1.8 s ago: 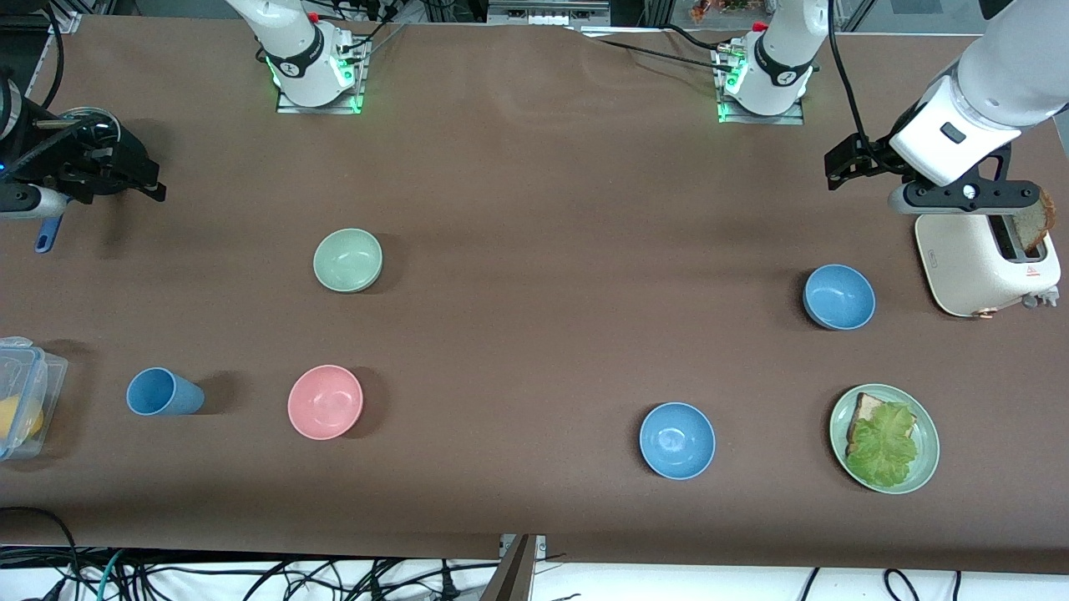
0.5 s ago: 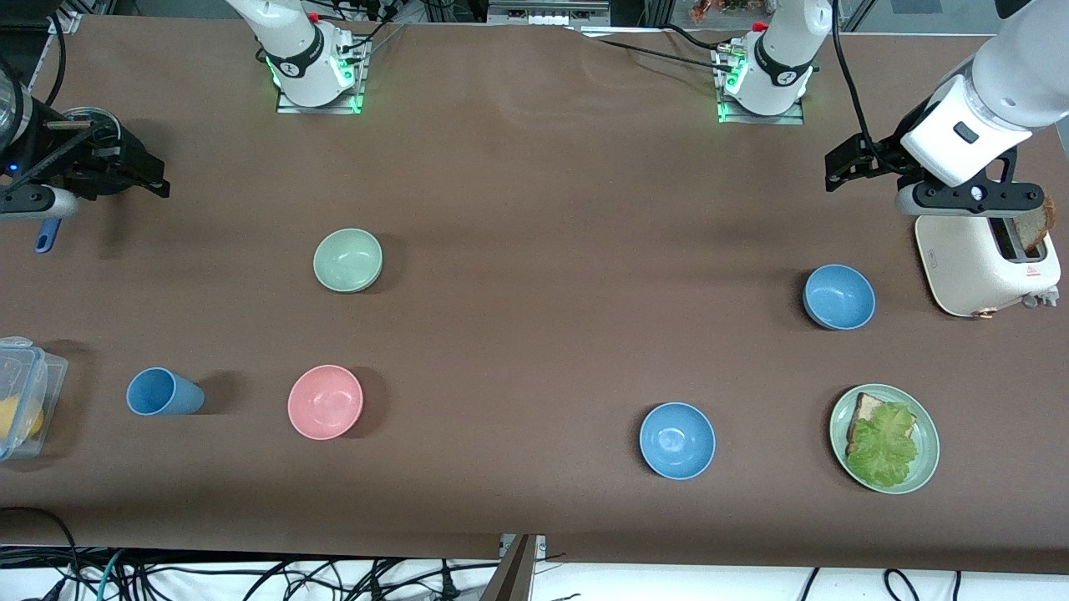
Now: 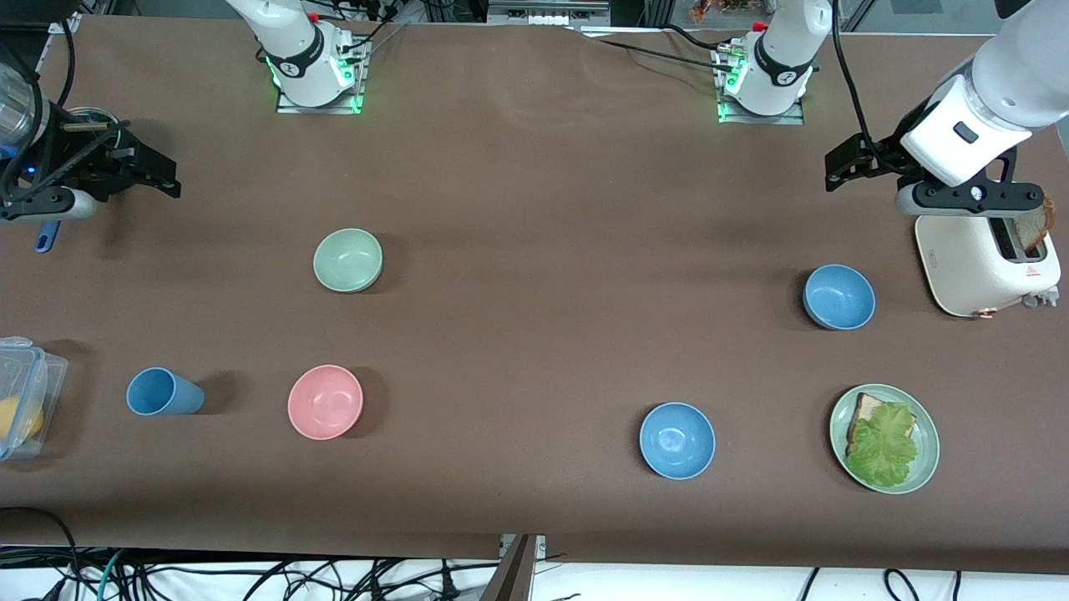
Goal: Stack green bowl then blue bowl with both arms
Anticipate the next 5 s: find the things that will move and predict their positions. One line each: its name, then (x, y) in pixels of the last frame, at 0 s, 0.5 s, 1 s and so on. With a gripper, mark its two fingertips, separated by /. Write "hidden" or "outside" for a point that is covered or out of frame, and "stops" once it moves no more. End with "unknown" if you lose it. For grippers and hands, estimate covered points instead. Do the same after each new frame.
green bowl: (347, 260) (347, 260) (347, 260) (347, 260) (347, 260) (347, 260) (347, 260) (347, 260) (362, 265) (387, 272) (529, 271)
robot's right gripper: (110, 196)/(176, 192) (119, 202)/(184, 198) (124, 204)/(188, 200) (134, 207)/(198, 200) (137, 210)/(200, 201) (216, 265)/(268, 259) (286, 270)/(329, 266) (305, 270)/(340, 267) (325, 270)/(330, 269) (356, 279)/(358, 279) (496, 277)/(498, 277)

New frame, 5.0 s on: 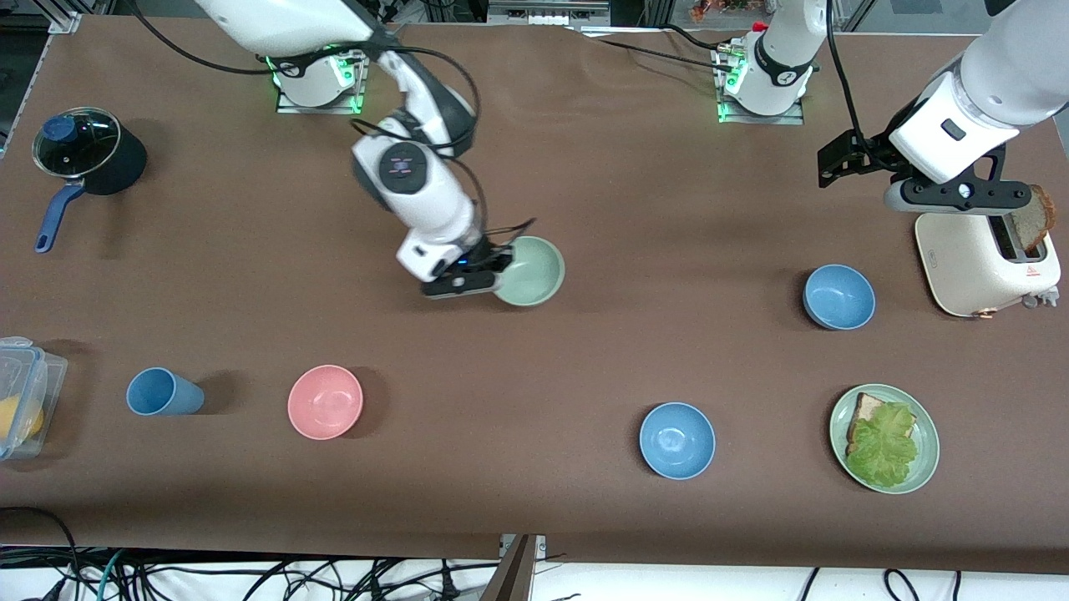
green bowl: (528, 270) (550, 272) (570, 274) stops
robot's left gripper: (824, 180)/(890, 183) (823, 180)/(889, 183) (825, 180)/(891, 183) (830, 181)/(897, 183) (828, 185)/(895, 188) (852, 224)/(915, 220) (909, 275)/(962, 272) (861, 286)/(907, 288) (848, 287)/(891, 290) (859, 292)/(869, 293) (865, 290)/(868, 290)
robot's right gripper: (489, 278)/(491, 278) (543, 274)/(545, 273) (530, 284)/(545, 283) (421, 289)/(472, 299) (217, 230)/(275, 233) (151, 216)/(211, 215) (163, 221)/(222, 218) (167, 217)/(226, 215) (166, 214)/(224, 212) stops

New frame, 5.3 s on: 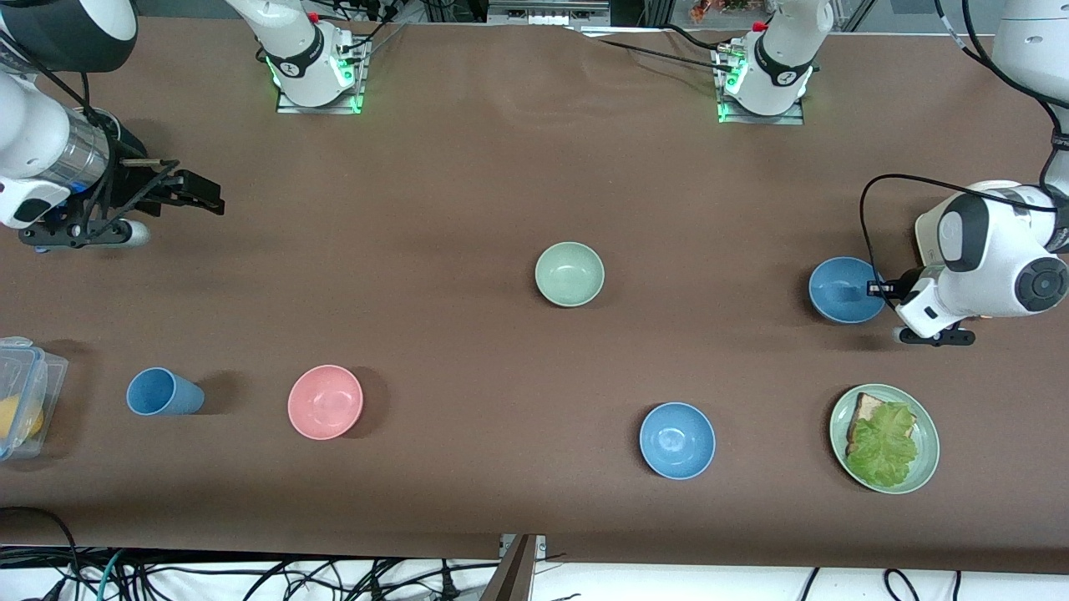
blue bowl: (847, 290) (817, 283) (768, 276) (658, 270) (593, 266) (578, 265) (571, 265) stops
robot's left gripper: (873, 290)/(876, 290) (871, 287)/(874, 287) (788, 284)/(791, 284) (653, 279)/(657, 279) (614, 259)/(617, 259) (605, 262)/(608, 262) (599, 265)/(602, 265) (590, 267)/(613, 268) (610, 262)/(658, 263) (755, 235)/(815, 233) (848, 203)/(915, 205)
robot's right gripper: (162, 210)/(219, 209) (157, 212)/(216, 211) (166, 202)/(224, 199) (214, 203)/(273, 192) (197, 218)/(259, 208) (208, 242)/(270, 230) (208, 247)/(270, 235) (208, 247)/(270, 235) (203, 246)/(266, 234) (176, 248)/(241, 238) (160, 230)/(226, 221)

